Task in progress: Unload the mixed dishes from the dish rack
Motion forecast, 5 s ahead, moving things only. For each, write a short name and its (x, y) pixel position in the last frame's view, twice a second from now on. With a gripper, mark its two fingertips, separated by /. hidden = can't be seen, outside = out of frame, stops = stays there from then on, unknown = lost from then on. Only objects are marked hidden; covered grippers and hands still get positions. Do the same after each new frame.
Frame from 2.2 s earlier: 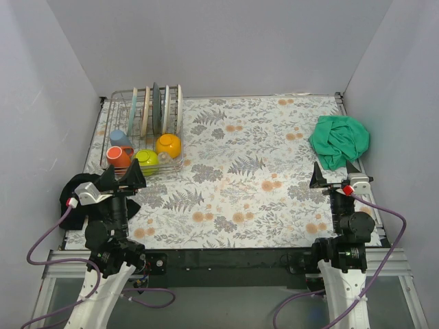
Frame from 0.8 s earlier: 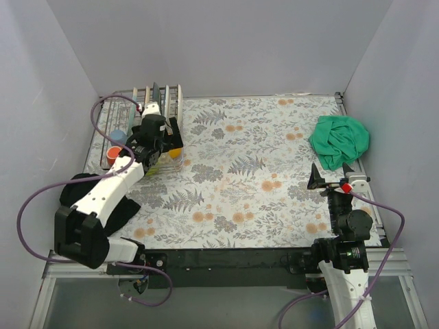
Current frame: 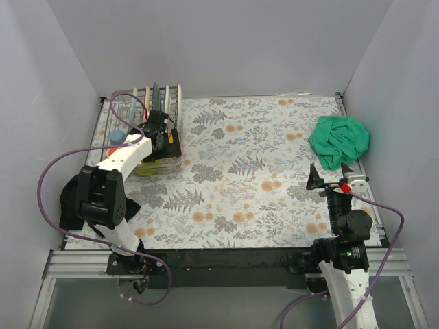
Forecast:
clear drinking glass: hidden hidden hidden (165, 154) hidden hidden (207, 160) (210, 157) (211, 155) (235, 147) (271, 134)
robot's left gripper: (154, 161)/(176, 156) (158, 162)/(177, 158) (160, 162)/(174, 160) (157, 149)/(171, 145) (173, 140)/(185, 136) (201, 163)/(207, 158) (206, 162)/(209, 155) (208, 158)/(210, 150) (207, 161)/(210, 150) (188, 153)/(204, 143) (155, 156)/(180, 150)
robot's right gripper: (312, 163)/(341, 162) (312, 163)/(341, 162) (312, 163)/(341, 162) (301, 167)/(329, 160) (283, 158)/(304, 148) (258, 157)/(270, 147) (227, 166)/(230, 152) (209, 162)/(208, 156) (208, 159)/(208, 159) (226, 139)/(226, 138) (265, 132)/(265, 132)

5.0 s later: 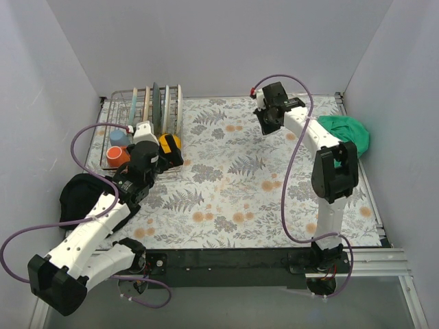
clear drinking glass: (273, 133) (292, 134) stops
robot's left gripper: (154, 156)/(179, 150) (152, 159)/(178, 154) (152, 160)/(178, 155) (151, 161)/(177, 156) (150, 162)/(175, 156) (119, 159)/(142, 146) (107, 159)/(128, 144) (102, 163)/(122, 148) (109, 165)/(129, 152) stops
robot's right gripper: (265, 132)/(266, 132) (286, 138)/(287, 138) (280, 141)/(293, 136) (280, 132)/(301, 126) (281, 155)/(304, 149) (282, 150)/(305, 144) stops

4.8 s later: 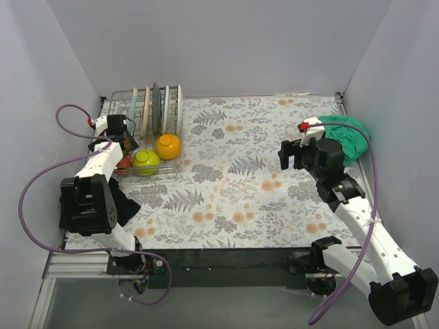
orange mug: (121, 160) (121, 160) (119, 158) (118, 152) (122, 145) (147, 142) (170, 150) (180, 150) (186, 147) (187, 147) (209, 147)
robot's left gripper: (106, 164)/(126, 150) (108, 163)/(124, 152) (105, 161)/(122, 149) (99, 157)/(117, 144) (102, 149)/(120, 135) (128, 144)/(147, 134) (154, 152)/(170, 143) (168, 153)/(180, 143) (176, 153)/(184, 141) (178, 151)/(183, 140) (166, 154)/(181, 145)
robot's right gripper: (279, 151)/(302, 145) (279, 151)/(302, 145) (279, 152)/(302, 145) (277, 152)/(300, 145) (265, 159)/(284, 150) (240, 160)/(253, 148) (211, 167)/(217, 154) (193, 163)/(197, 148) (187, 163)/(187, 150) (185, 159)/(185, 156) (201, 159)/(201, 157)

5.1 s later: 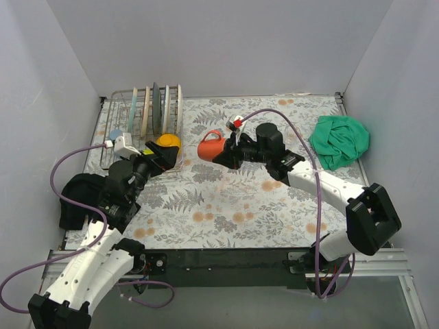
orange mug: (212, 147) hidden (268, 127) (274, 132) stops
robot's left gripper: (159, 153)/(177, 146) (142, 154)/(166, 149) (140, 156)/(165, 150) (141, 156)/(166, 151) (142, 157)/(167, 152) (146, 159)/(172, 154) (132, 145)/(158, 135) (102, 146)/(122, 129) (104, 141)/(122, 125) (106, 147)/(123, 133) (110, 148)/(122, 138)
robot's right gripper: (212, 159)/(213, 157) (253, 137)/(255, 136) (262, 133)/(264, 132) (266, 139)/(268, 138) (261, 137)/(272, 129) (265, 131)/(285, 120) (272, 147)/(296, 137) (269, 149)/(292, 138) (267, 149)/(290, 138) stops

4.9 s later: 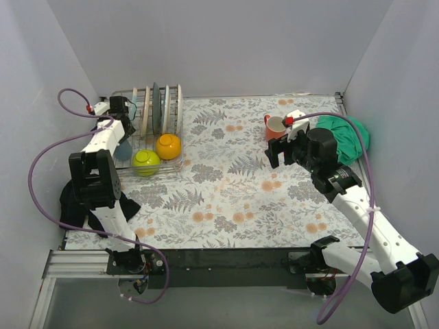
blue cup: (122, 148) (122, 149) (130, 141) (167, 147) (187, 150) (198, 151) (200, 151) (223, 145) (257, 144) (291, 148) (309, 149)
robot's left gripper: (109, 149)/(123, 137) (107, 150)/(120, 138) (114, 145)/(126, 131) (156, 145)/(168, 135) (183, 155)/(189, 146) (191, 154)/(194, 144) (192, 155)/(194, 143) (170, 150)/(187, 140) (144, 152)/(168, 144) (140, 155)/(165, 147) (140, 155)/(165, 148)
robot's right gripper: (266, 150)/(287, 139) (263, 153)/(283, 141) (254, 156)/(271, 143) (234, 159)/(246, 151) (214, 160)/(220, 152) (201, 157)/(204, 148) (199, 157)/(199, 156) (220, 152)/(221, 151) (264, 153)/(265, 153) (297, 154)/(298, 154) (299, 153)/(303, 152)

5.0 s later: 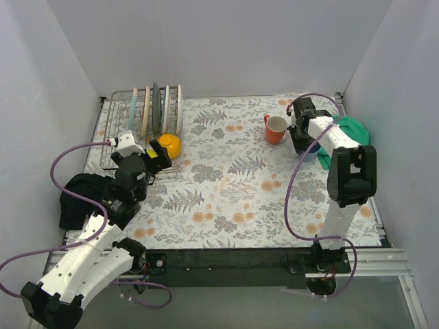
robot's left gripper: (140, 155)/(165, 148) (140, 156)/(166, 148) (145, 154)/(170, 147) (125, 136)/(149, 125) (117, 123)/(141, 113) (117, 115)/(141, 111) (117, 117)/(136, 114) (122, 113)/(135, 113) (132, 114)/(135, 115) (132, 114)/(136, 115) (130, 103)/(134, 104)
robot's right gripper: (299, 153)/(303, 152) (292, 142)/(312, 138) (295, 138)/(320, 134) (289, 153)/(313, 147) (282, 157)/(305, 148) (279, 158)/(301, 149) (276, 161)/(296, 150) stops

